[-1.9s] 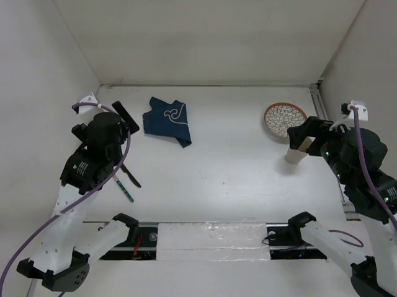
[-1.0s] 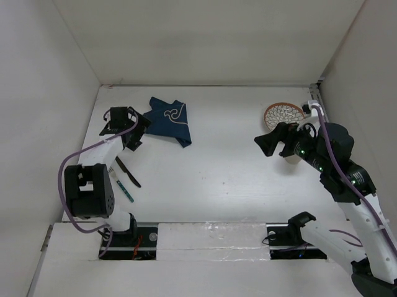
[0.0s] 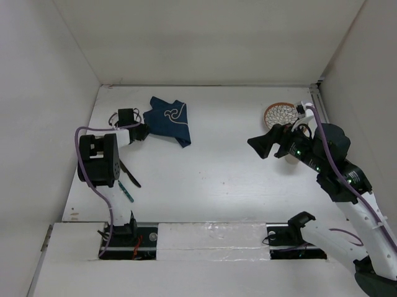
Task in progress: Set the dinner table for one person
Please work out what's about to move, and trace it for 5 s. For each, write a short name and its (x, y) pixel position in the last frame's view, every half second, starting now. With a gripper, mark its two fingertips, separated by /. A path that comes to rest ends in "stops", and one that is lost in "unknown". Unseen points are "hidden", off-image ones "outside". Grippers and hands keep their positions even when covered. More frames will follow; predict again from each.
blue cloth placemat: (169, 121) (173, 114) (181, 114) (195, 132) (190, 128) (190, 126) (191, 126) (190, 126) (185, 129) stops
robot's left gripper: (148, 132)/(149, 129) (150, 98)/(150, 98) (203, 116)/(204, 116) (177, 124)/(198, 116) (157, 125)/(173, 116) (165, 121)/(167, 119) (167, 116)/(168, 116) (155, 111)/(155, 110) (141, 137)/(142, 136) (141, 137)/(154, 120) (139, 128)/(159, 115)
robot's right gripper: (248, 139)/(265, 133) (247, 138)/(265, 133) (245, 143)/(263, 138) (235, 135)/(253, 133) (214, 146)/(230, 145) (209, 145)/(224, 142) (207, 148)/(222, 145) (204, 144)/(221, 144) (216, 140)/(234, 143) (213, 116)/(230, 116) (203, 116)/(216, 115)

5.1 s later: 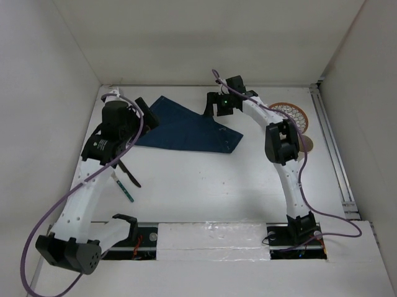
blue cloth placemat: (184, 129) (184, 129) (186, 129) (190, 132) (187, 142) (184, 145) (189, 143) (201, 137) (207, 134) (205, 135) (204, 135)
robot's left gripper: (136, 129)/(157, 118) (137, 144)/(159, 136) (137, 147)/(159, 139) (137, 146)/(159, 139) (135, 145)/(156, 134) (156, 126)/(174, 116) (161, 138)/(178, 129) (178, 139)/(196, 131) (185, 140)/(203, 131) (179, 141)/(197, 132) (176, 136)/(194, 129)
robot's right gripper: (204, 116)/(216, 115) (206, 119)/(213, 118) (210, 119)/(210, 119) (204, 125)/(204, 125) (204, 168)/(217, 159) (203, 153)/(221, 156) (208, 144)/(226, 150) (232, 123)/(249, 128) (234, 119)/(252, 123) (235, 117)/(254, 120) (223, 138)/(242, 139)

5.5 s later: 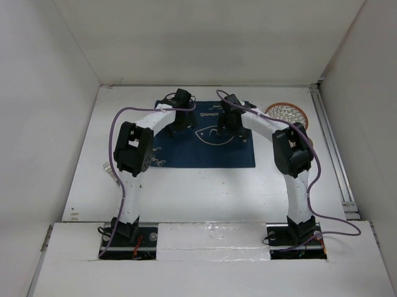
patterned plate with orange rim: (286, 120) (286, 120) (286, 120) (286, 120) (286, 120) (282, 115) (280, 114) (259, 101) (206, 114) (195, 125) (200, 126)
robot's left gripper: (174, 136)/(192, 129) (166, 118)/(186, 109) (135, 136)/(159, 127) (135, 143)/(158, 136) (135, 141)/(159, 134) (136, 141)/(159, 134) (134, 141)/(158, 134) (131, 142)/(155, 133) stops
robot's right gripper: (223, 137)/(242, 138) (238, 104)/(258, 108) (309, 107)/(328, 118) (301, 122)/(316, 134) (295, 126)/(308, 137) (299, 125)/(299, 125) (296, 122)/(296, 122) (276, 105)/(276, 105) (218, 111)/(218, 111) (212, 124)/(213, 124) (217, 125)/(217, 125)

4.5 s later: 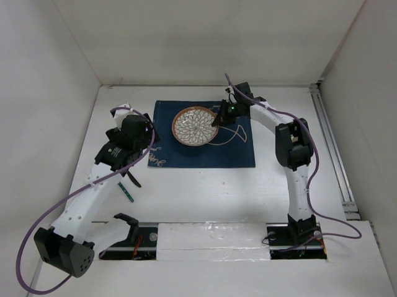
beige cup: hidden hidden hidden (299, 148) (299, 148) (299, 148) (287, 138) (258, 99) (242, 98) stops
robot's right gripper: (213, 125)/(213, 125) (217, 125)/(217, 125) (214, 124)/(219, 126) (224, 106)/(240, 110) (291, 110)/(313, 122) (305, 142)/(324, 156) (307, 150)/(307, 150) (272, 99)/(273, 99) (250, 98)/(251, 98) (251, 99)/(251, 99) (240, 93)/(257, 96)

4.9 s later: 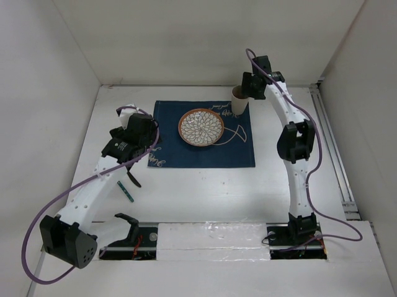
black knife: (128, 173) (128, 173) (128, 173) (128, 173) (128, 173) (128, 173) (129, 171) (132, 161) (133, 154) (178, 138) (224, 140)
robot's left gripper: (130, 145)/(153, 136) (127, 146)/(150, 136) (121, 153)/(142, 139) (130, 173)/(148, 159) (131, 180)/(146, 165) (123, 180)/(136, 165) (127, 172)/(132, 167) (132, 161)/(133, 160) (130, 152)/(131, 151) (176, 133)/(177, 132) (229, 142)/(230, 142)
robot's right gripper: (243, 96)/(256, 98) (245, 72)/(265, 75) (227, 111)/(249, 110) (197, 158)/(217, 150) (200, 162)/(218, 154) (197, 163)/(214, 154) (196, 162)/(214, 154) (197, 161)/(215, 153) (201, 157)/(219, 150) (226, 128)/(247, 126) (253, 119)/(276, 120)

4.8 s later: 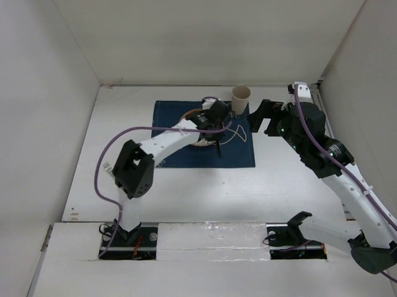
black knife: (218, 140) (235, 140) (239, 140) stops
fork with teal handle: (118, 183) (118, 183) (118, 183) (118, 183) (118, 183) (118, 183) (118, 183) (118, 183) (121, 180) (137, 143) (157, 133)
robot's left gripper: (217, 137)/(219, 137) (236, 138)/(237, 138) (239, 139)/(240, 139) (239, 140)/(242, 139) (236, 130)/(247, 127) (125, 133)/(141, 113) (115, 189)/(126, 168) (121, 193)/(130, 175) (126, 183)/(126, 182) (138, 141)/(139, 141) (161, 132)/(163, 132)
robot's right gripper: (248, 115)/(271, 117) (255, 120)/(278, 121) (254, 120)/(277, 121) (254, 121)/(277, 122) (253, 122)/(276, 122) (244, 132)/(264, 129) (228, 141)/(246, 137) (227, 144)/(243, 139) (227, 143)/(244, 139) (231, 139)/(249, 135) (230, 140)/(249, 136)

